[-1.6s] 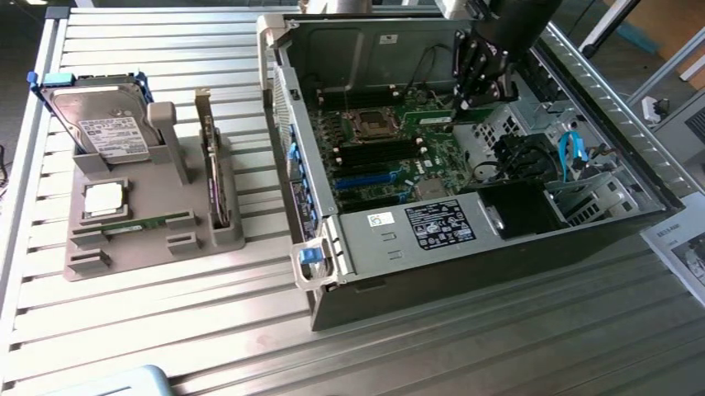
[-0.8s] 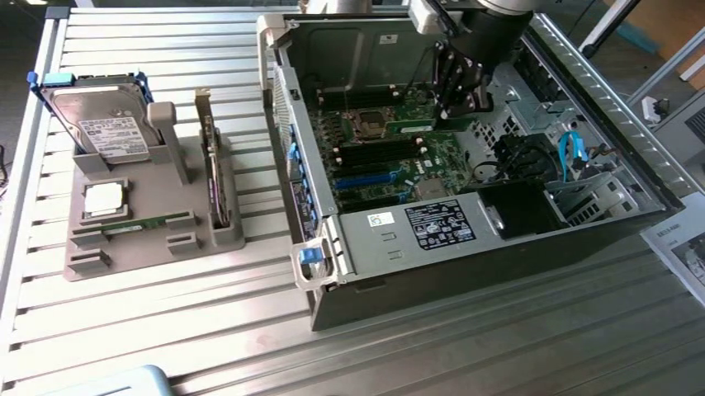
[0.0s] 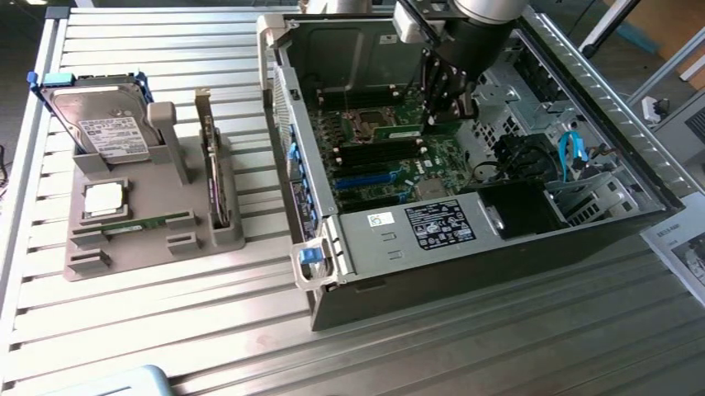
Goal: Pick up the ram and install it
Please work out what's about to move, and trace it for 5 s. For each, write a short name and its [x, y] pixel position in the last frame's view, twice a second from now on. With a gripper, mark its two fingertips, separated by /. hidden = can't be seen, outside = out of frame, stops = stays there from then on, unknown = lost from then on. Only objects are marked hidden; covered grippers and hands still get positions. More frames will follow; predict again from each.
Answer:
green RAM stick: [414, 131] [411, 132] [407, 133] [403, 134] [399, 135] [395, 138] [390, 140] [388, 142] stops
gripper: [429, 125]/[430, 127] [425, 128]/[426, 130] [422, 128]/[422, 130] [416, 129]/[416, 131] [412, 131]/[413, 133] [409, 133]/[409, 135] [403, 136]/[404, 138] [400, 137]/[401, 139] stops

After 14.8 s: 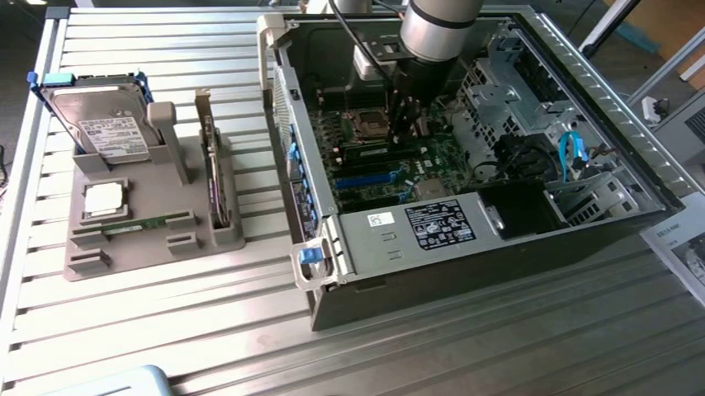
gripper: [395, 144]/[396, 146] [394, 144]/[395, 146] [394, 144]/[395, 146] [394, 144]/[395, 146] [394, 145]/[395, 146] [394, 145]/[395, 147] [394, 145]/[395, 147] [392, 140]/[397, 151] [393, 137]/[398, 149] [397, 132]/[399, 137] [401, 128]/[401, 129]

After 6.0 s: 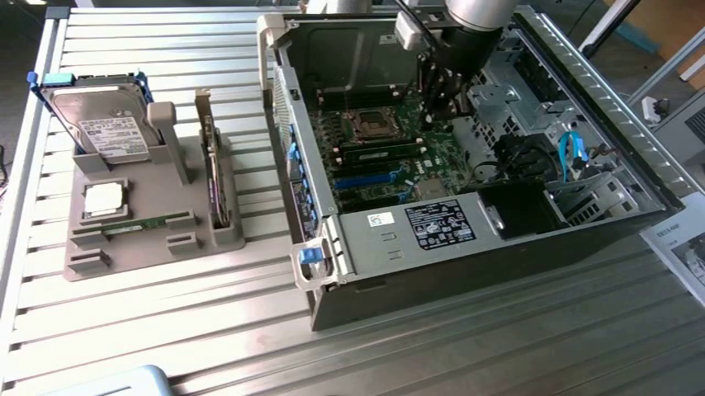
gripper: [424, 125]/[424, 126] [441, 124]/[442, 125] [446, 123]/[447, 124] [446, 123]/[447, 124] [446, 123]/[447, 124] [436, 125]/[436, 126] [425, 131]/[425, 132] [422, 133]/[423, 134] [422, 136]/[422, 137] [421, 138]/[421, 139] [420, 141]/[420, 142]

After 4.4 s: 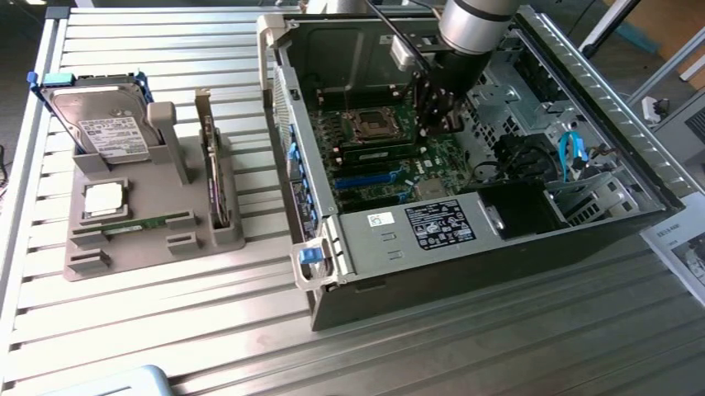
gripper: [421, 138]/[421, 139] [420, 140]/[420, 142] [419, 142]/[420, 143] [419, 142]/[419, 143] [420, 140]/[421, 141] [419, 139]/[420, 140] [401, 141]/[401, 142] [386, 143]/[387, 145] [377, 145]/[378, 146] stops

